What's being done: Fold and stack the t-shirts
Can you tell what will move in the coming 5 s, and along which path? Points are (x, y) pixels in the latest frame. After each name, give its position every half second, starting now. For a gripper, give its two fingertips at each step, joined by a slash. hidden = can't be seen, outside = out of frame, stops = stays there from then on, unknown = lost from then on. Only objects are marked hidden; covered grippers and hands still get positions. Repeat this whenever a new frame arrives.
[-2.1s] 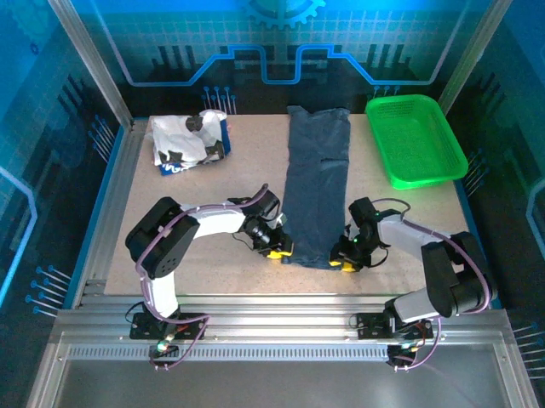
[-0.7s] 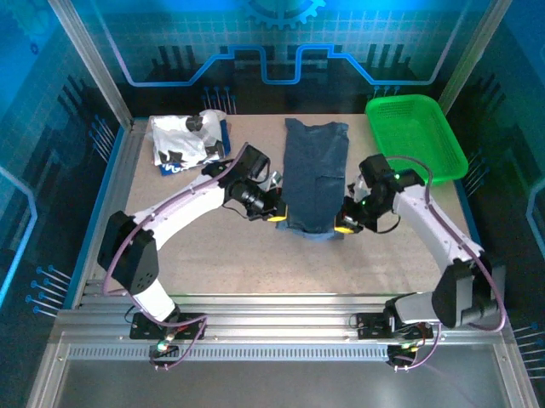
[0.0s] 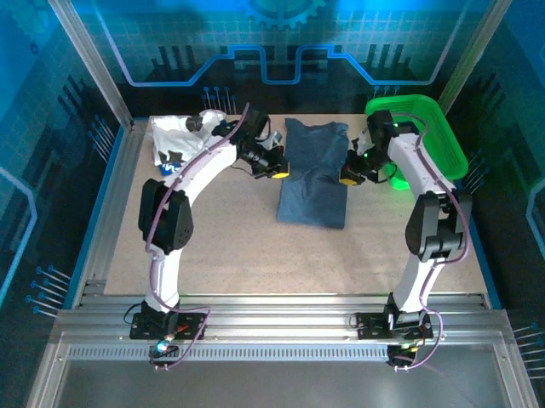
dark blue t-shirt: (314, 175) (313, 174) (313, 173) (313, 173) (313, 173) (313, 177) (315, 183) (317, 189) (318, 188) (318, 186) (320, 177)
robot's left gripper: (287, 174)/(287, 174) (282, 165)/(289, 161) (260, 153)/(278, 140) (269, 218)/(284, 207) (279, 211)/(289, 202) (283, 213)/(284, 212) (275, 231)/(275, 231) (281, 207)/(282, 207) (291, 180)/(291, 180) (293, 171)/(294, 171) (296, 161)/(296, 160)
robot's right gripper: (341, 181)/(342, 181) (334, 171)/(339, 174) (341, 157)/(357, 167) (332, 215)/(348, 226) (328, 212)/(338, 221) (333, 221)/(334, 222) (329, 251)/(329, 251) (335, 231)/(336, 231) (343, 196)/(343, 196) (344, 183)/(345, 183) (346, 171)/(346, 171)

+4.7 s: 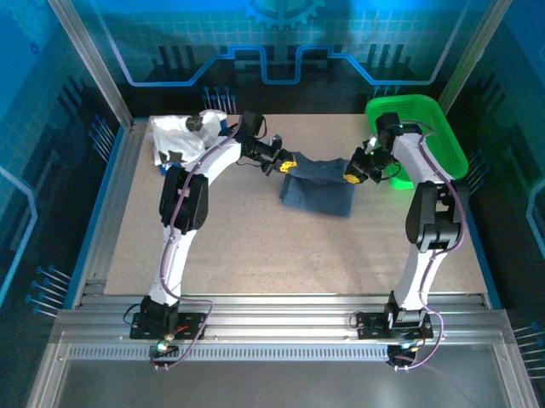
dark blue t-shirt: (318, 184) (321, 173) (325, 170) (325, 170) (323, 169) (302, 202) (295, 213) (292, 215) (290, 217) (268, 195) (249, 142)
robot's left gripper: (295, 167)/(295, 166) (299, 153)/(299, 153) (297, 148)/(301, 125) (258, 109)/(267, 86) (243, 181)/(261, 164) (226, 207)/(247, 193) (243, 220)/(265, 208) (256, 206)/(282, 200) (258, 203)/(269, 203) (255, 176)/(256, 176) (240, 113)/(241, 113)
robot's right gripper: (345, 178)/(346, 179) (348, 168)/(348, 168) (348, 125)/(354, 139) (332, 122)/(343, 136) (303, 154)/(318, 163) (278, 182)/(293, 190) (267, 174)/(287, 187) (315, 176)/(336, 191) (322, 176)/(341, 192) (322, 172)/(342, 188) (322, 162)/(340, 177)

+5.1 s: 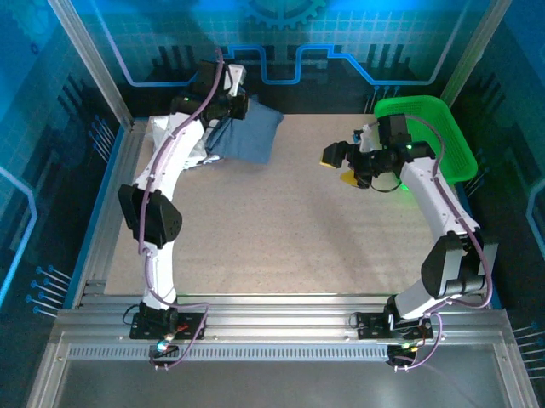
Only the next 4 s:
dark blue t-shirt: (245, 130) (226, 116) (220, 118) (202, 122) (198, 125) (195, 128) stops
robot's left gripper: (242, 104)/(243, 104) (223, 89)/(225, 89) (210, 89)/(212, 89) (189, 94)/(190, 93) (121, 119)/(142, 103) (127, 143)/(153, 129) (160, 193)/(187, 186) (174, 194)/(201, 191) (173, 192)/(201, 189)
robot's right gripper: (321, 162)/(340, 177) (319, 157)/(338, 172) (317, 157)/(336, 172) (317, 159)/(336, 174) (321, 169)/(342, 183) (368, 182)/(395, 191) (374, 181)/(403, 185) (373, 191)/(403, 191) (363, 193)/(393, 192)

